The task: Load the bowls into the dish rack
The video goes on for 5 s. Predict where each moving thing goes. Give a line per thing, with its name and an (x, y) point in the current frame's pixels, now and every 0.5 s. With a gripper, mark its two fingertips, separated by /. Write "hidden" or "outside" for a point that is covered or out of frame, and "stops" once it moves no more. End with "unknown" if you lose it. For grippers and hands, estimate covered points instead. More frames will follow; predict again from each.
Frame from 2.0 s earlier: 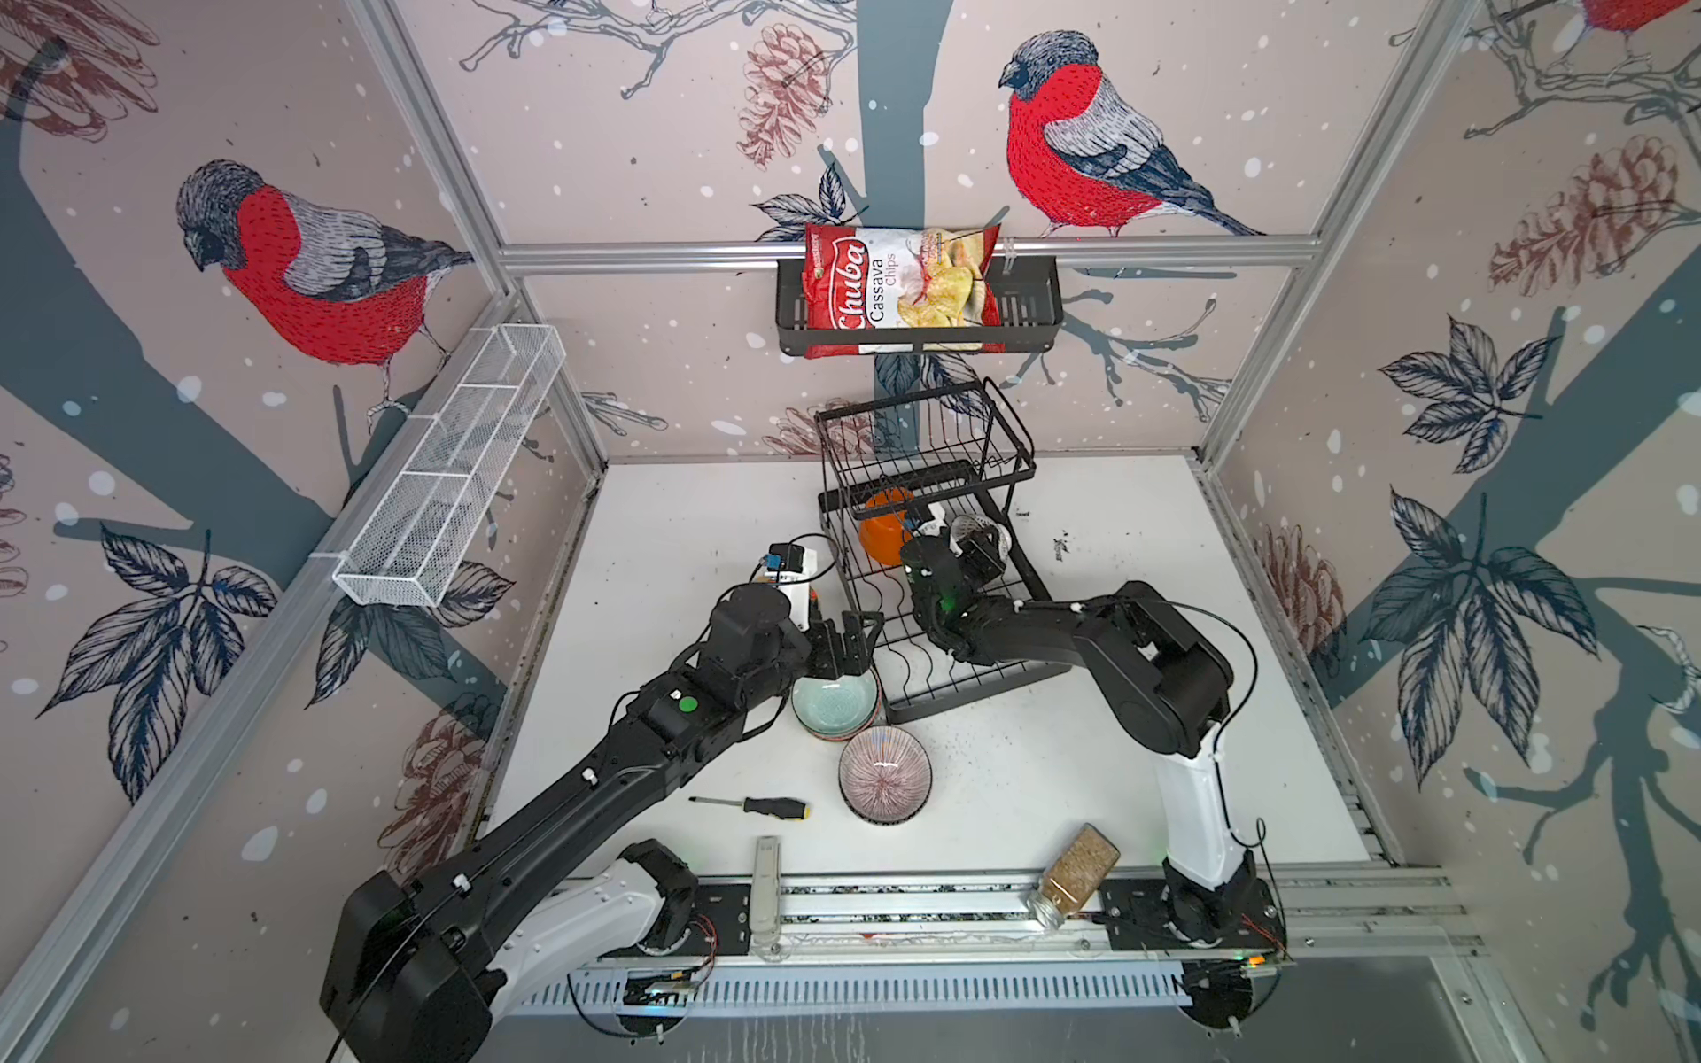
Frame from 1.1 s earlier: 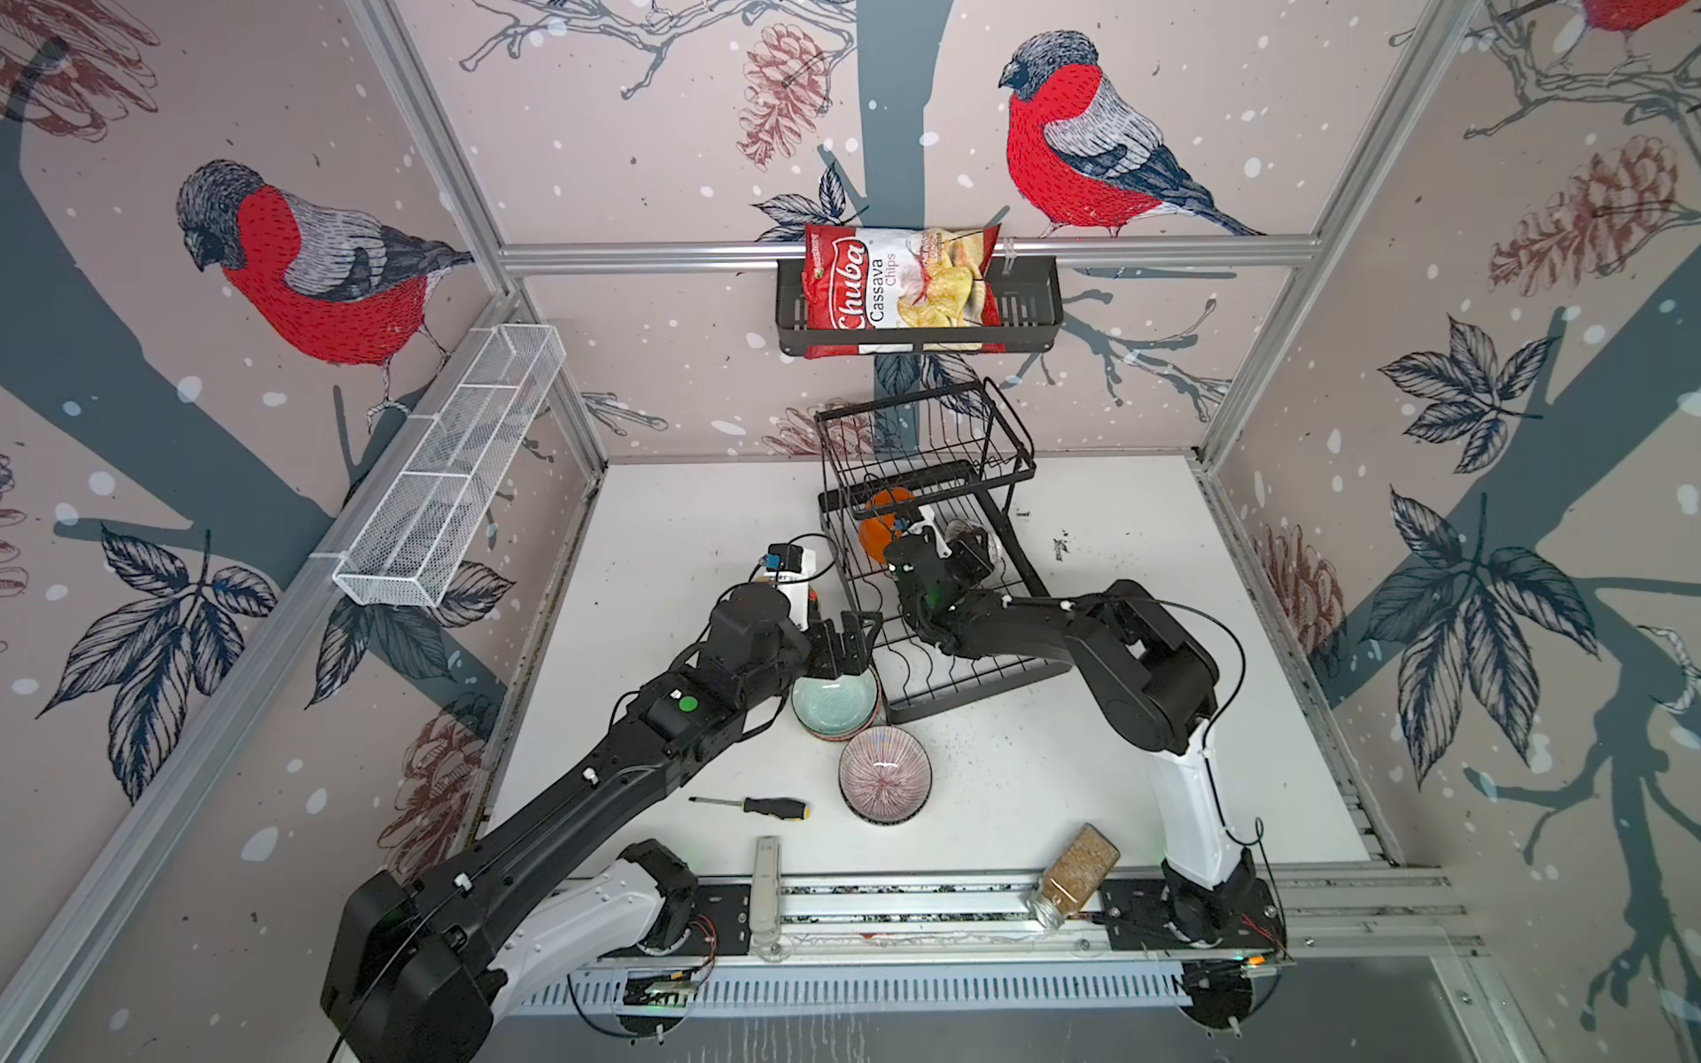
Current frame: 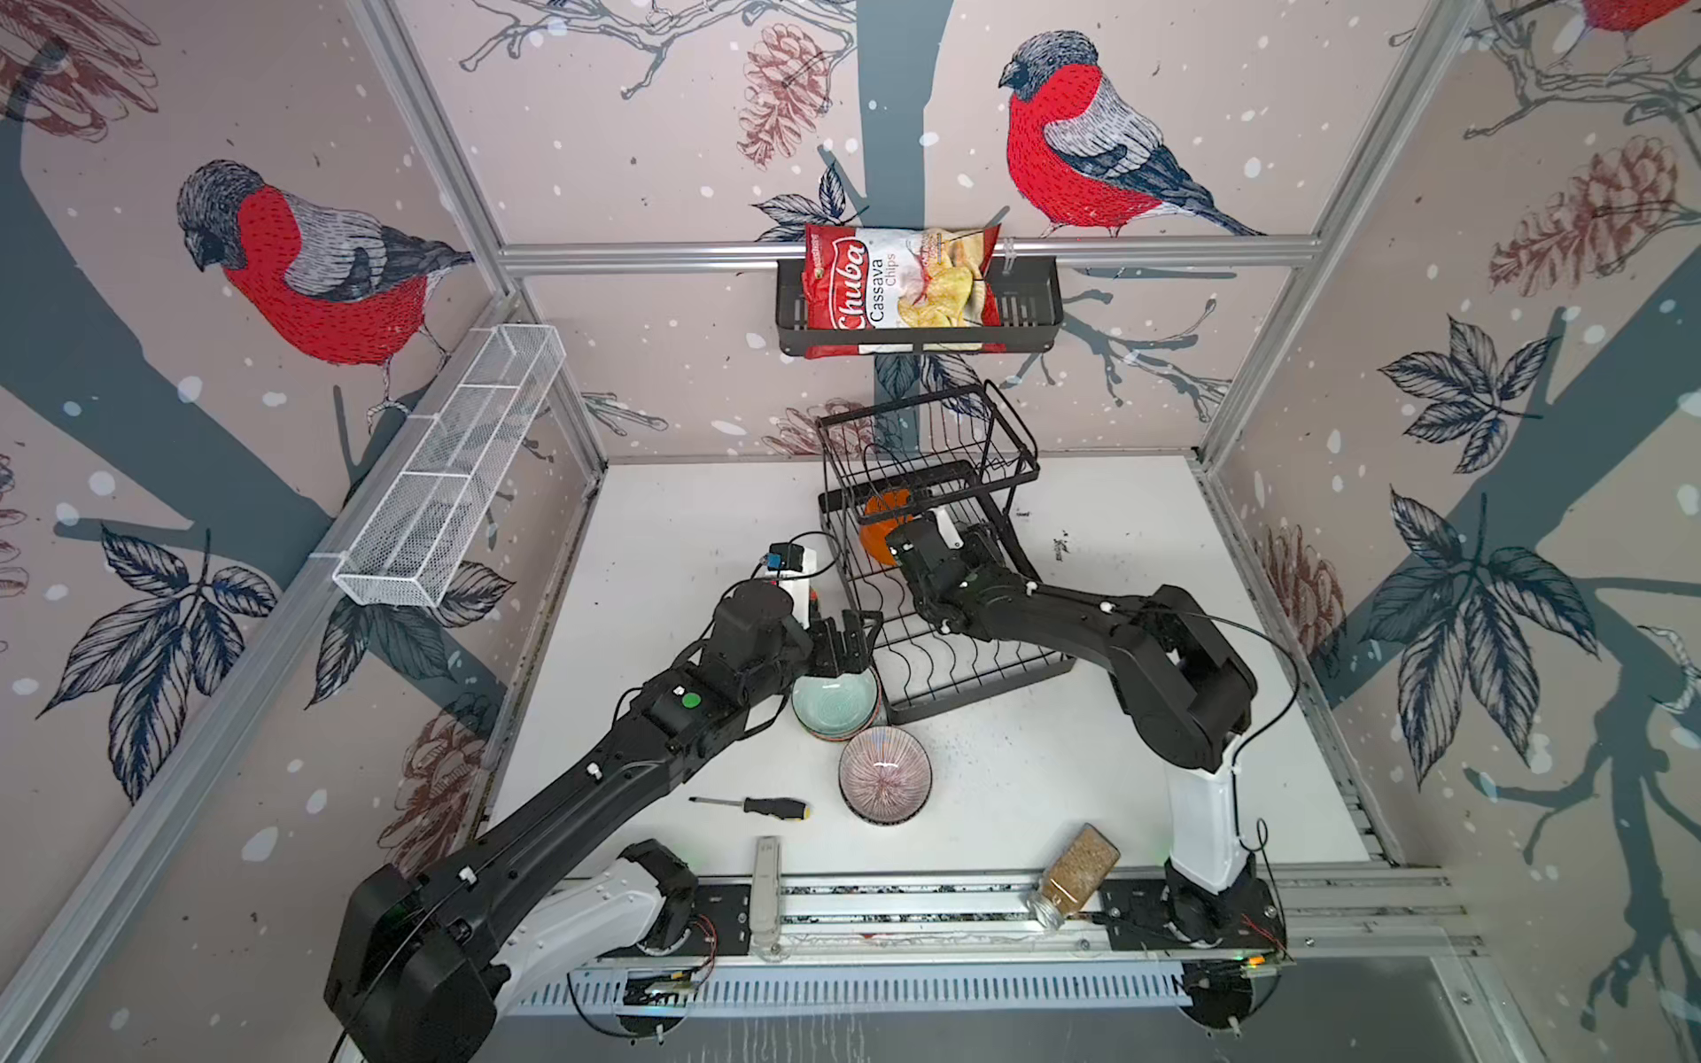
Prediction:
robot's left gripper: (822, 617)/(881, 618) (821, 619)/(880, 620) (820, 622)/(879, 623) (815, 627)/(874, 626) (804, 650)/(865, 648) (795, 678)/(855, 674) (819, 736)/(881, 737) (819, 765)/(874, 767) (834, 763)/(864, 765) (841, 765)/(857, 766) (845, 767)/(850, 768)
robot's right gripper: (964, 539)/(989, 527) (959, 563)/(986, 551) (948, 580)/(974, 568) (944, 595)/(972, 583) (934, 620)/(964, 607) (937, 631)/(970, 618) (946, 632)/(981, 621) (965, 640)/(1000, 631) (977, 646)/(1012, 637) stops

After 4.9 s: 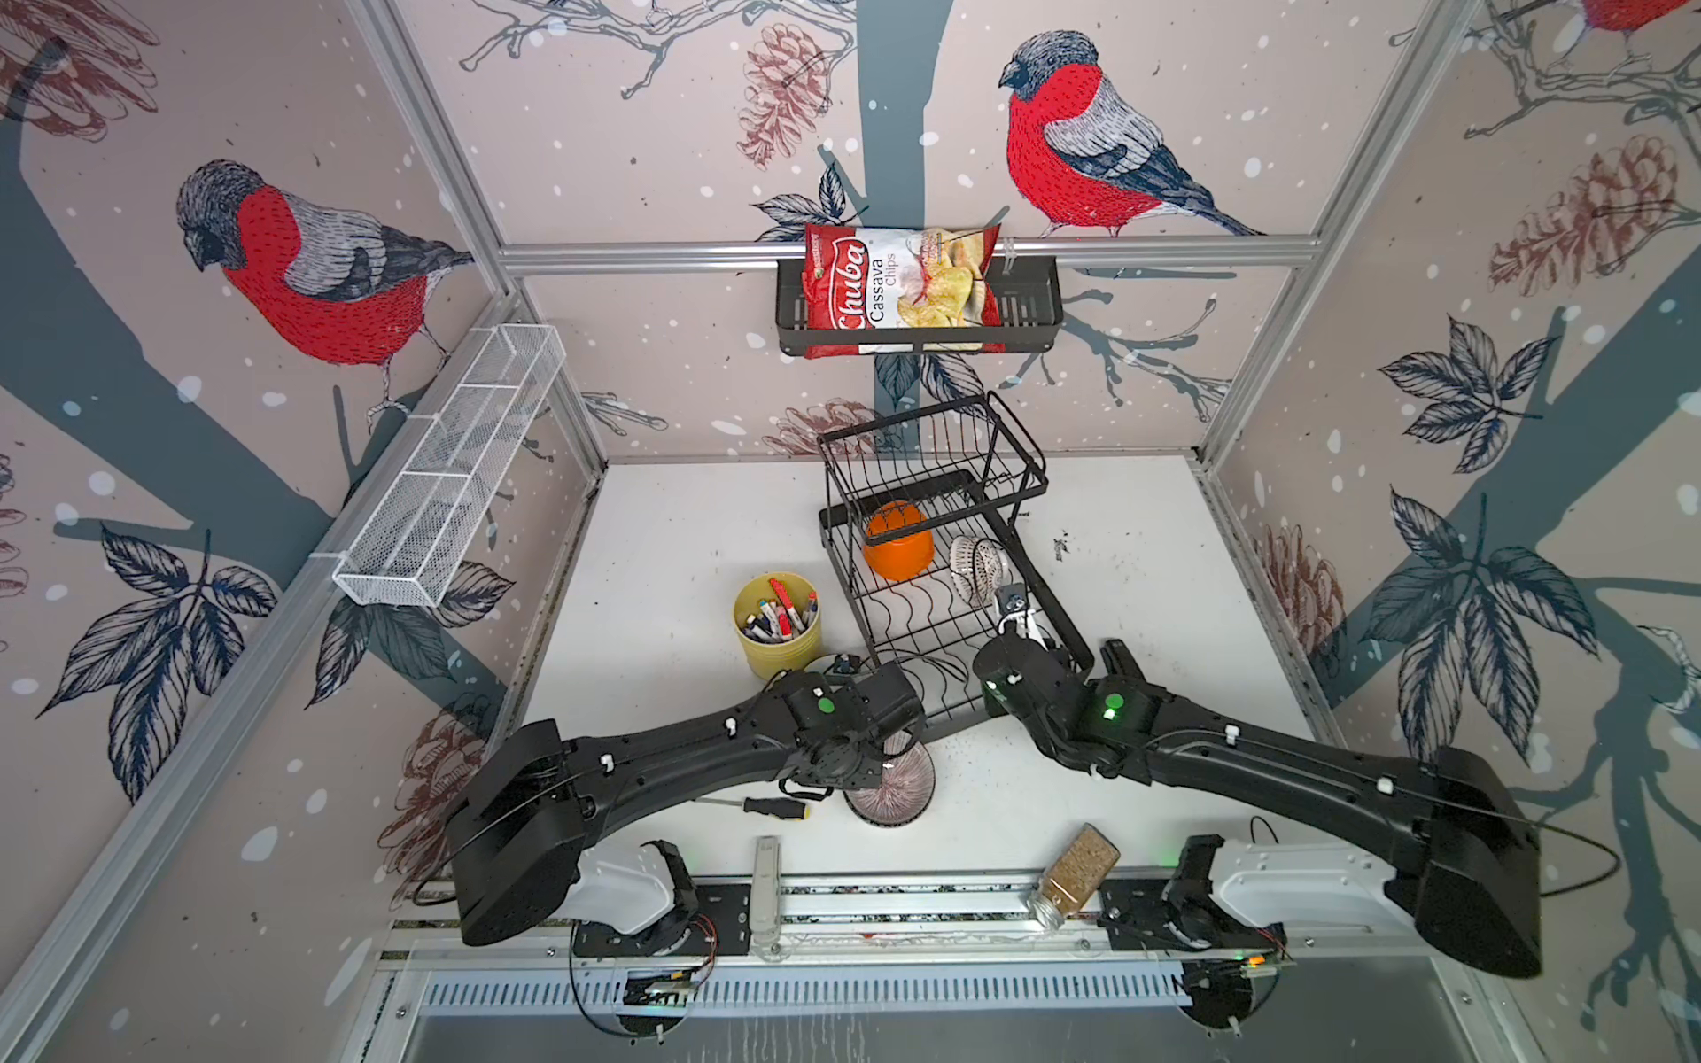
pink striped bowl: (888, 776) (891, 772) (894, 760) (900, 717) (906, 675) (909, 646) (909, 638) (910, 635) (915, 632) (920, 615) (920, 599)
robot's left gripper: (844, 766)/(851, 767) (845, 767)/(850, 767) (853, 752)/(856, 752) (862, 711)/(865, 712) (860, 667)/(864, 668) (867, 651)/(871, 651) (873, 642)/(877, 643) (861, 641)/(888, 644) (821, 638)/(891, 643) (808, 644)/(876, 646) (806, 644)/(873, 645)
robot's right gripper: (985, 652)/(1020, 644) (987, 652)/(1022, 644) (977, 653)/(1012, 645) (979, 639)/(1013, 630) (952, 640)/(976, 632) (932, 642)/(951, 635) (939, 633)/(946, 630) (936, 636)/(941, 634) (952, 621)/(957, 620) (960, 601)/(965, 599) (962, 586)/(967, 584)

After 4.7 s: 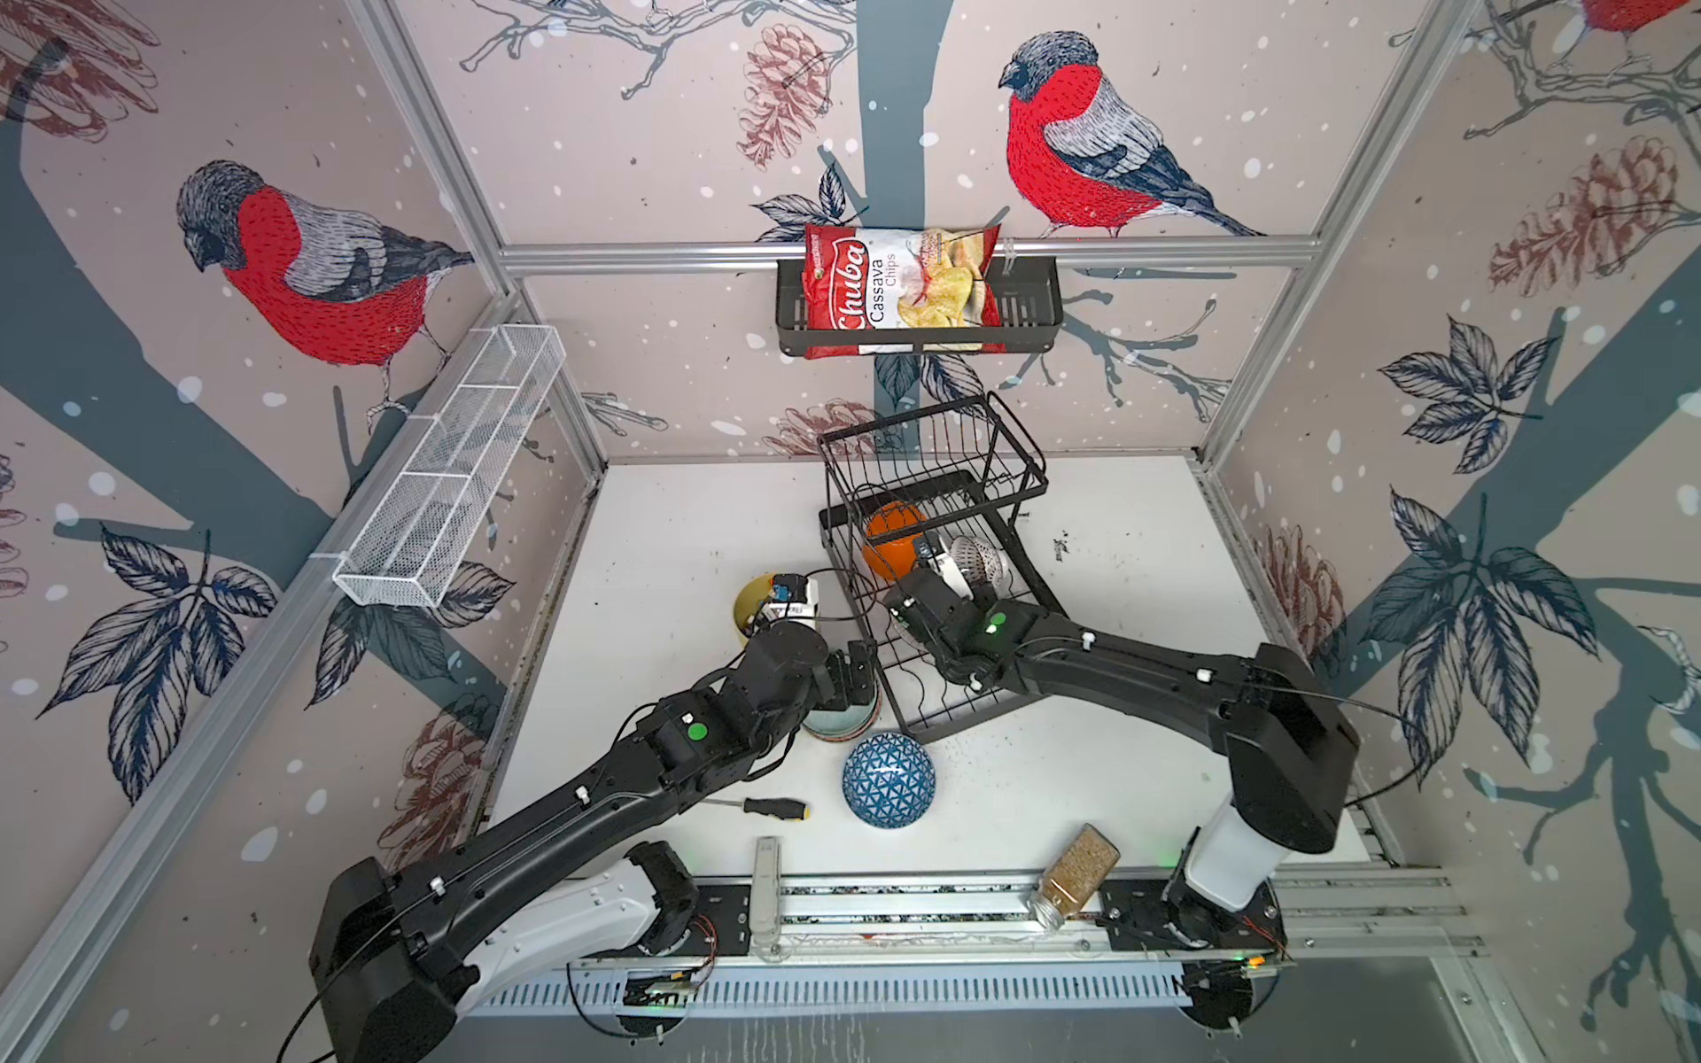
pink striped bowl: (920, 606) (921, 594) (923, 583) (928, 577) stops
robot's right gripper: (959, 594)/(963, 592) (963, 581)/(967, 578) (959, 568)/(962, 566) (960, 561)/(964, 559) (963, 555)/(966, 554) (963, 554)/(967, 552) (956, 555)/(959, 554) (946, 562)/(953, 558) (936, 568)/(956, 558) (922, 565)/(961, 547) (918, 582)/(962, 561)

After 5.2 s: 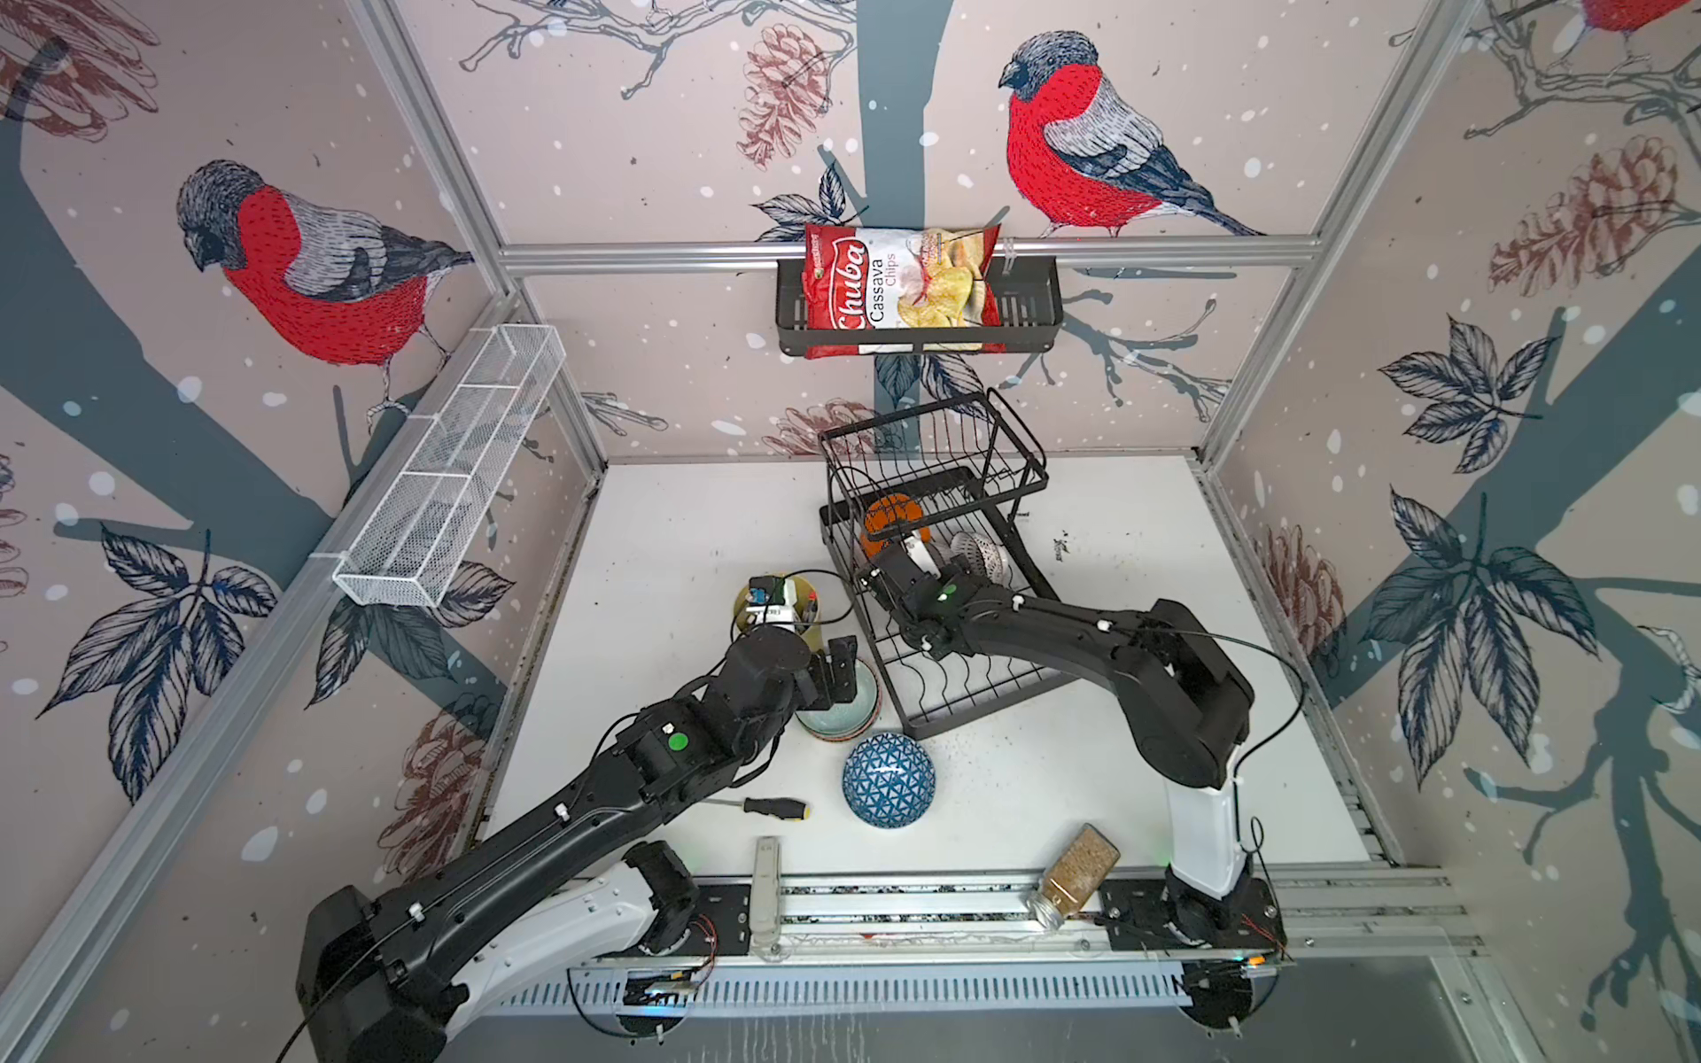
blue patterned bowl: (888, 779) (888, 779) (888, 779) (888, 779) (889, 779) (892, 781) (899, 788) (895, 785) (896, 729) (890, 666) (887, 635)
robot's left gripper: (786, 643)/(854, 641) (785, 646)/(852, 644) (789, 672)/(856, 672) (806, 739)/(868, 740) (820, 777)/(873, 778) (846, 781)/(868, 782) (862, 780)/(864, 780) (848, 777)/(853, 779) (864, 723)/(869, 724) (839, 650)/(844, 651) (847, 624)/(853, 625)
robot's right gripper: (918, 588)/(961, 567) (920, 607)/(964, 583) (921, 612)/(970, 589) (928, 620)/(980, 600) (946, 612)/(999, 597) (954, 614)/(1007, 601) (954, 612)/(1007, 599) (952, 614)/(1005, 600) (948, 607)/(1000, 594) (953, 606)/(1005, 593) (929, 615)/(962, 604)

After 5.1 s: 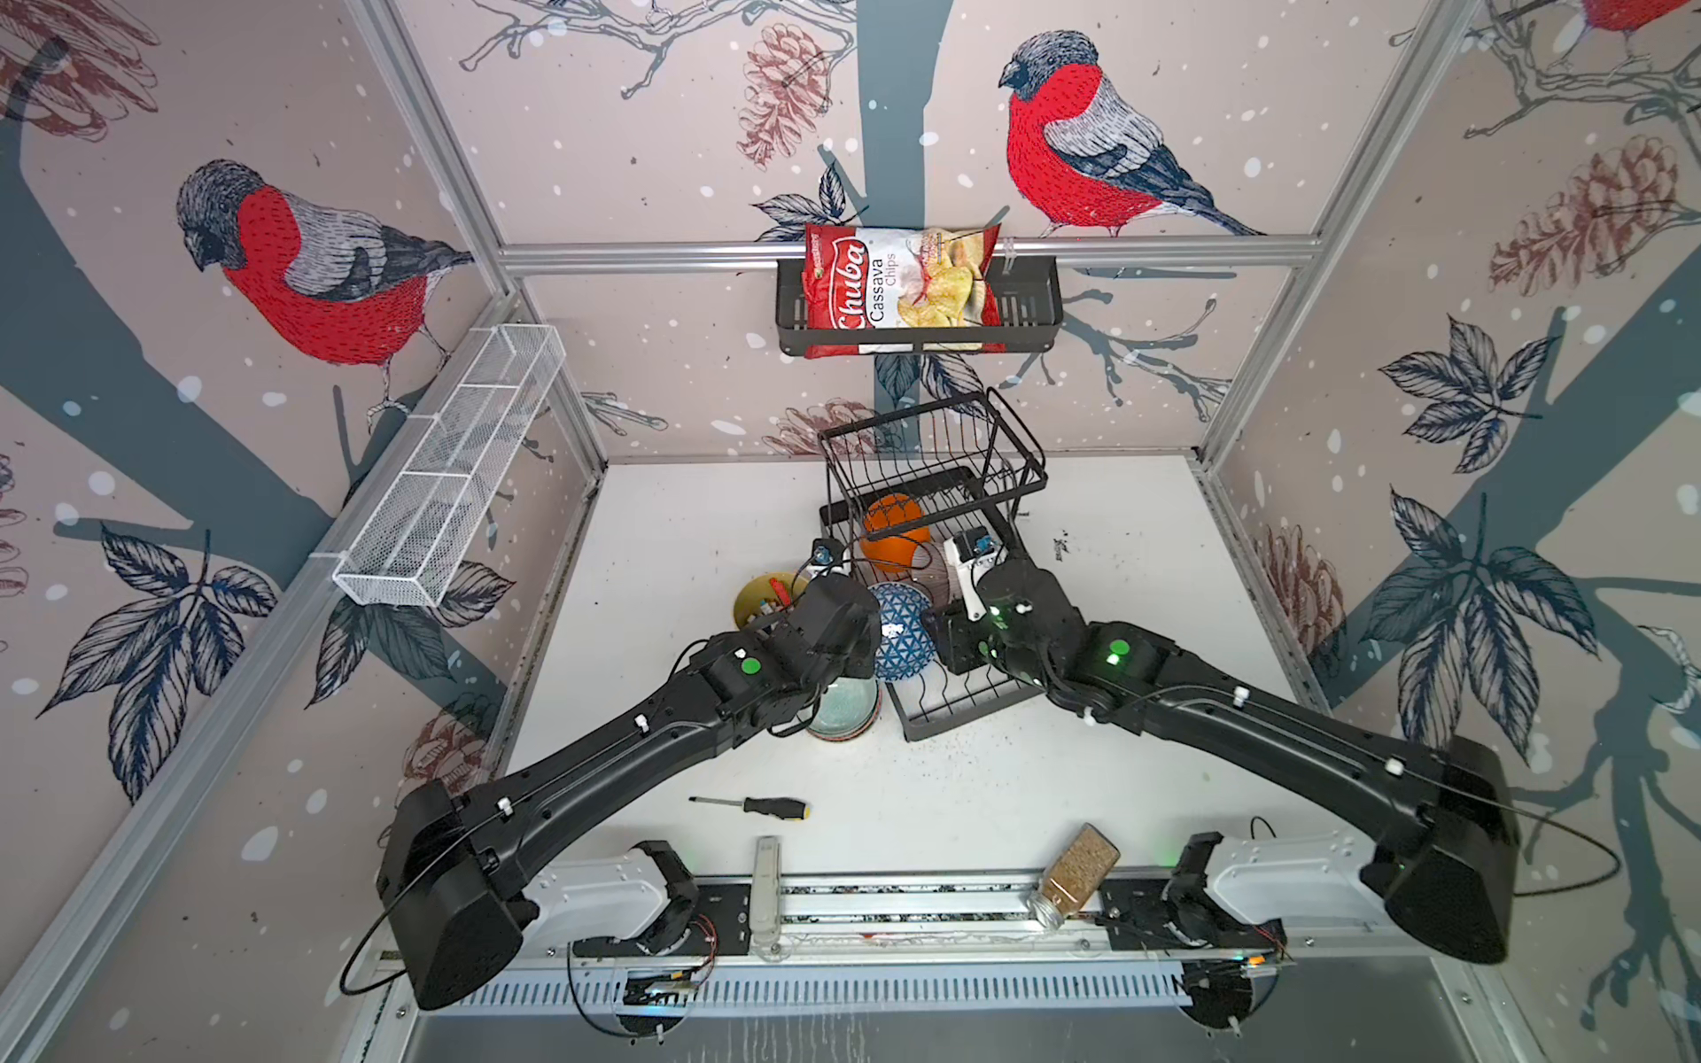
blue patterned bowl: (888, 630) (888, 627) (888, 625) (892, 619) (898, 619) hidden hidden hidden (906, 589) stops
robot's left gripper: (849, 622)/(853, 622) (847, 621)/(852, 621) (848, 617)/(864, 618) (815, 613)/(878, 617) (786, 626)/(852, 627) (766, 623)/(833, 618) (761, 626)/(829, 622) (737, 635)/(804, 624) stops
robot's right gripper: (921, 617)/(951, 607) (916, 608)/(929, 604) (922, 605)/(927, 604) (930, 600)/(934, 598) (939, 586)/(943, 584) (931, 583)/(935, 580) (930, 575)/(934, 573) (926, 572)/(930, 570) stops

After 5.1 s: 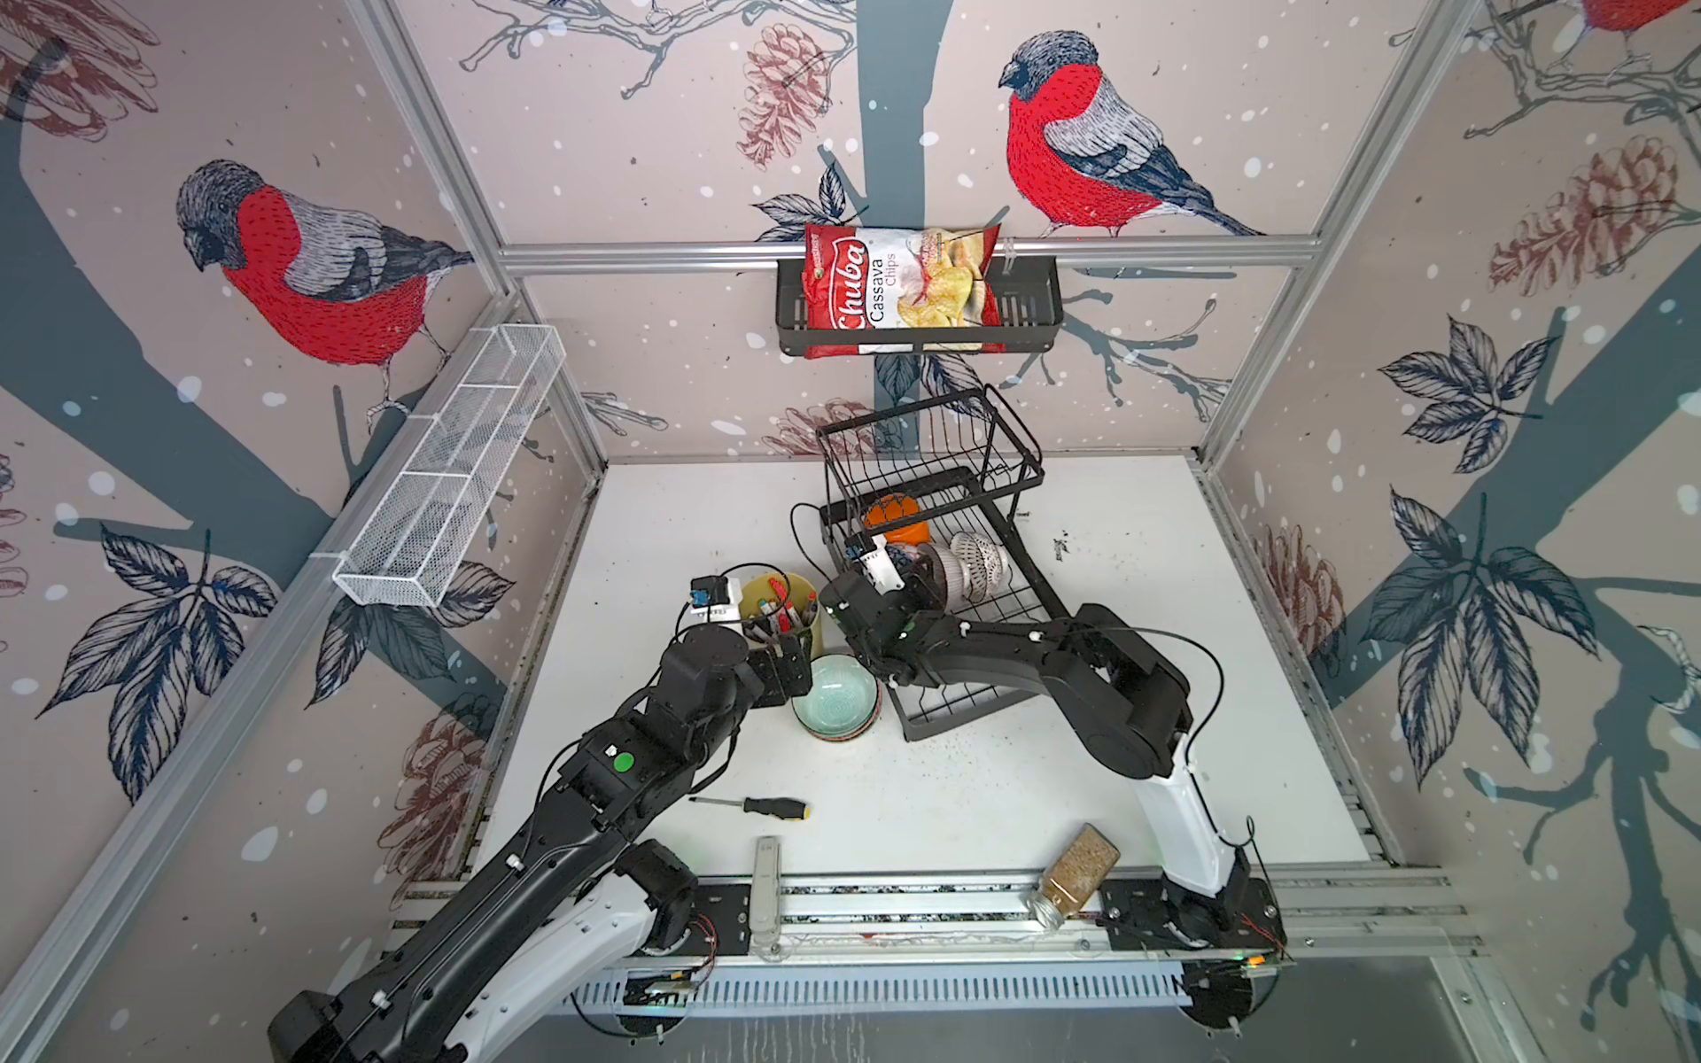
robot's left gripper: (743, 642)/(808, 633) (741, 647)/(806, 639) (739, 649)/(804, 640) (738, 651)/(802, 642) (738, 652)/(802, 642) (739, 650)/(803, 641) (738, 650)/(802, 640) (738, 651)/(802, 641) (737, 651)/(802, 640) (735, 660)/(799, 649) (737, 686)/(796, 676)
robot's right gripper: (923, 561)/(926, 560) (917, 568)/(920, 566) (914, 569)/(918, 567) (902, 576)/(914, 569) (895, 579)/(918, 564) (888, 576)/(922, 557) (886, 589)/(928, 565) (887, 598)/(932, 573) (888, 600)/(931, 573) (881, 593)/(930, 566) (893, 618)/(944, 591)

